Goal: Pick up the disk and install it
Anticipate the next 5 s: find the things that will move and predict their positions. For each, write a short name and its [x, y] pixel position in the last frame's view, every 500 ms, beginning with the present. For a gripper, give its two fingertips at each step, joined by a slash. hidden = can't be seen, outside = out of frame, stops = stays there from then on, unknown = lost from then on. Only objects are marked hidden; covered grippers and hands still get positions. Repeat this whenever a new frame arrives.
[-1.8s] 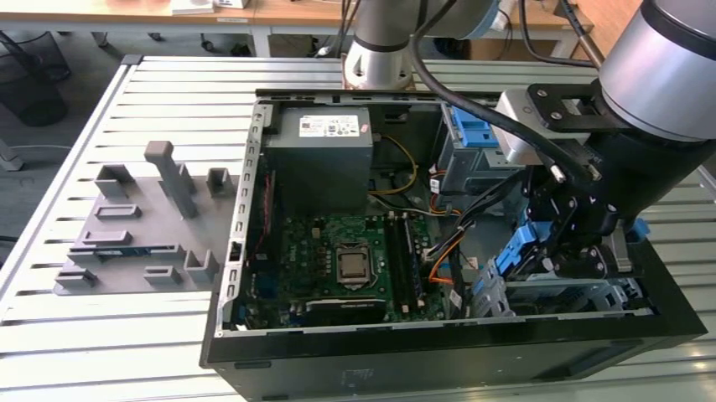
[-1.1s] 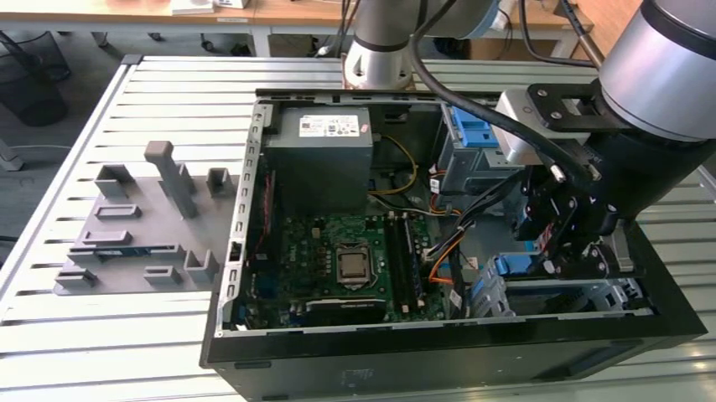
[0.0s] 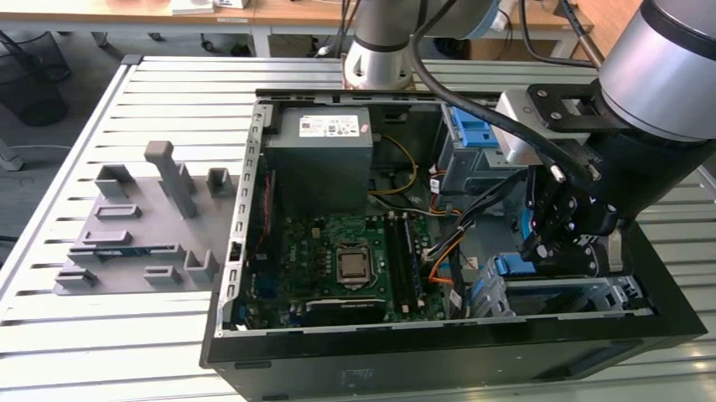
gripper: [531, 254]/[532, 256] [531, 255]/[532, 255] [531, 255]/[532, 255] [533, 255]/[533, 255] [541, 254]/[541, 255] [555, 254]/[555, 254] [569, 252]/[570, 253] [576, 251]/[576, 252] [579, 246]/[579, 247] [580, 238]/[581, 239] [587, 233]/[588, 233]

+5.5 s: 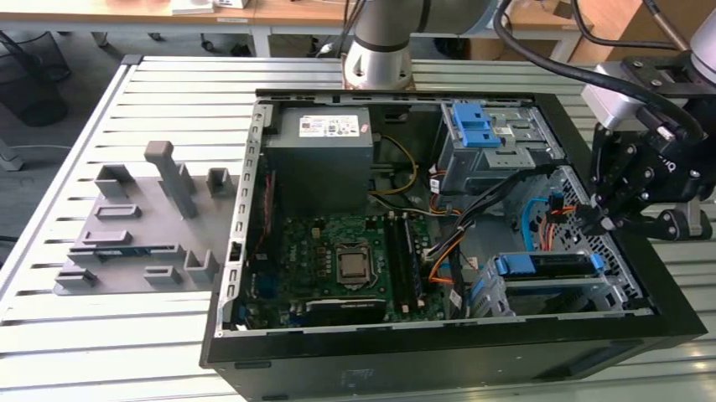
gripper: [592, 229]/[592, 230] [593, 229]/[593, 229] [593, 226]/[594, 227] [591, 219]/[591, 220] [589, 213]/[589, 214] [586, 207]/[586, 208] [586, 205]/[586, 206] [586, 205]/[586, 206] [581, 197]/[587, 207] stops

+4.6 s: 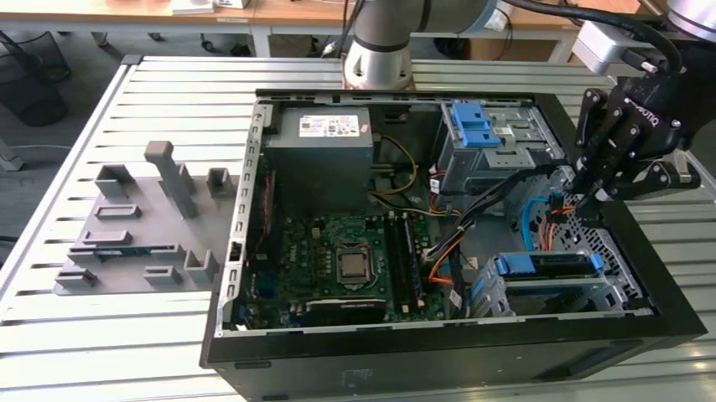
gripper: [578, 194]/[586, 206] [577, 195]/[587, 211] [577, 198]/[587, 213] [576, 200]/[586, 214] [575, 201]/[585, 216] [574, 202]/[584, 217] [576, 205]/[581, 214] [576, 206]/[582, 215] [578, 208]/[583, 217] stops

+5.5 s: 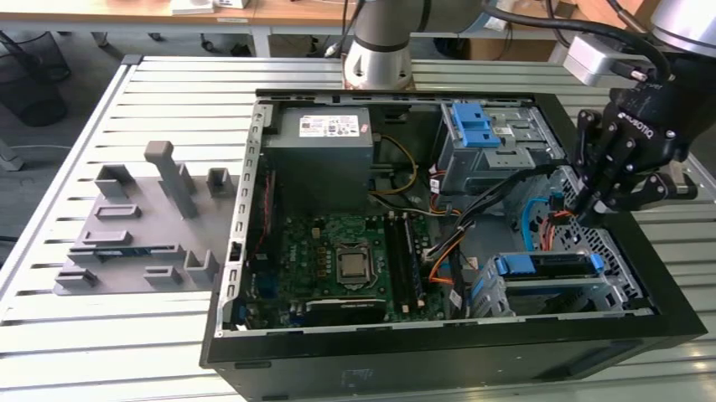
gripper: [581, 213]/[587, 222] [582, 215]/[588, 222] [583, 216]/[586, 221] [581, 217]/[584, 222] [579, 221]/[583, 226] [577, 224]/[580, 229] [571, 227]/[574, 232] [571, 232]/[574, 237] [569, 235]/[572, 240] [565, 238]/[568, 243] [564, 242]/[567, 247]

